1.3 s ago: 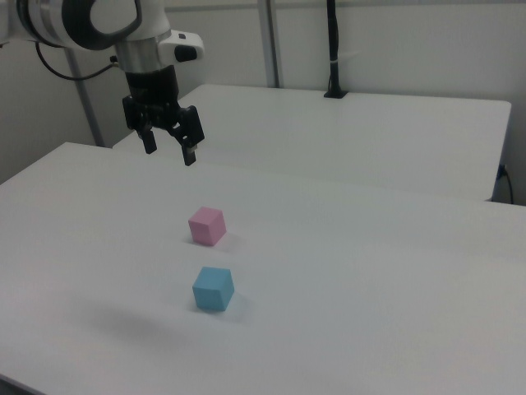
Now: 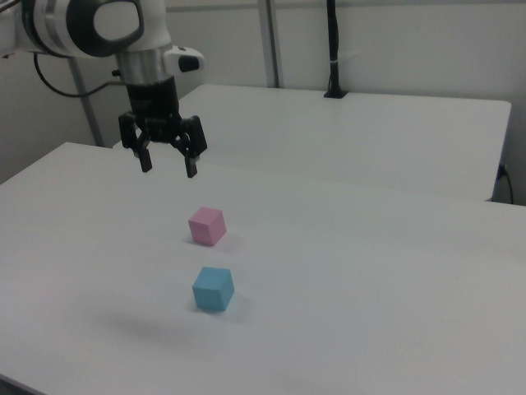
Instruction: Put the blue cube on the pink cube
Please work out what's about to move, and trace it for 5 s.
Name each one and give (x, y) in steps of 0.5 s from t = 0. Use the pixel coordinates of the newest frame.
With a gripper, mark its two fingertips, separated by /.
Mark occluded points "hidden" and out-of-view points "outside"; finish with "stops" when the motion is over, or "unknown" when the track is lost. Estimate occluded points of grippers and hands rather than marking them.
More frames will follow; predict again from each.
blue cube: (214, 289) (214, 289) (214, 289) (214, 288) (211, 270) (208, 251) (205, 229) (201, 207) stops
gripper: (192, 175)/(151, 170) (206, 224)/(162, 222) (228, 266)/(186, 264) (229, 284)/(189, 282) (221, 294)/(194, 293) (218, 238)/(192, 235) (209, 210)/(186, 206) (210, 211)/(188, 208) (212, 210)/(183, 207) (213, 195)/(183, 191) (202, 153)/(172, 146)

